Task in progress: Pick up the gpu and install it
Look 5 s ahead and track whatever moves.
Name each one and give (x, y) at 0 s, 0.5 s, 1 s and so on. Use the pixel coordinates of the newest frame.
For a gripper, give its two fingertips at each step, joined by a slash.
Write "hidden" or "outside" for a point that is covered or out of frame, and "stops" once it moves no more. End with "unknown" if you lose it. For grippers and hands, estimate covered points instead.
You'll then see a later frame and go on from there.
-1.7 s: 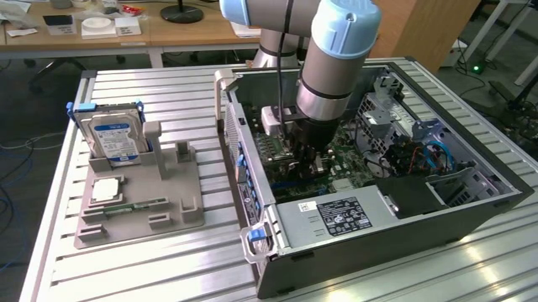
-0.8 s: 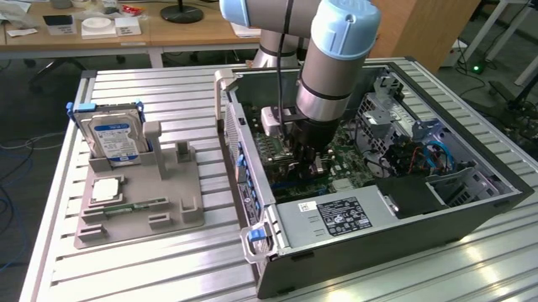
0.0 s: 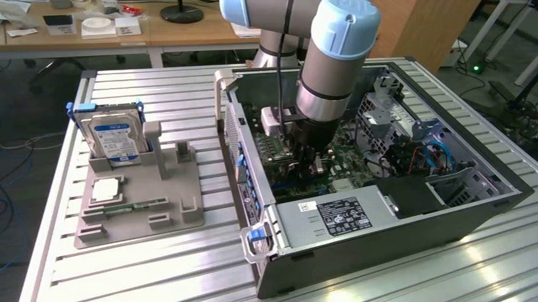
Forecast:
gripper: (296, 173)/(298, 181) (295, 174)/(298, 182) (295, 175)/(298, 182) (295, 175)/(298, 182) (295, 175)/(297, 182) (295, 175)/(297, 182) (294, 173)/(298, 184) (295, 172)/(298, 182) (296, 168)/(300, 178) (298, 162)/(302, 173) (300, 157)/(304, 168)

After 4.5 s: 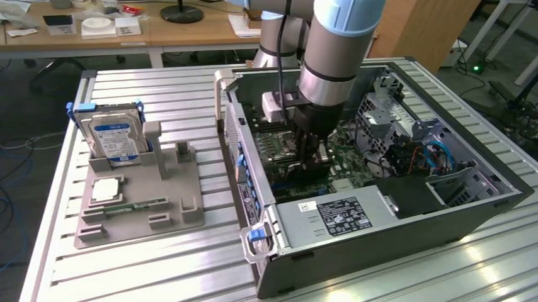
gripper: (298, 162)/(302, 173) (300, 157)/(304, 168) (301, 156)/(305, 166) (302, 160)/(303, 162) (303, 161)/(303, 161) (303, 161)/(303, 161) (303, 161)/(303, 161) (302, 161)/(302, 161) (295, 161)/(295, 161) stops

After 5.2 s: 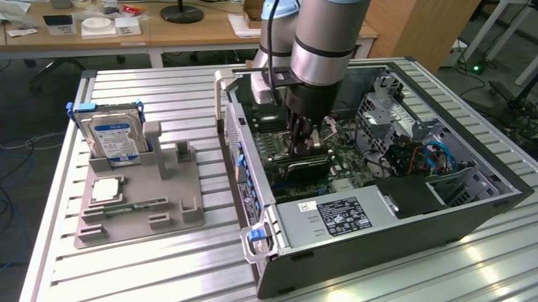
gripper: (293, 157)/(293, 157) (287, 158)/(287, 158) (281, 158)/(281, 158) (277, 156)/(277, 157) (271, 157)/(271, 157) (266, 158)/(266, 158) (262, 159)/(262, 159) (261, 160)/(261, 160) (260, 160)/(260, 160) (263, 160)/(263, 160) (268, 159)/(268, 160)

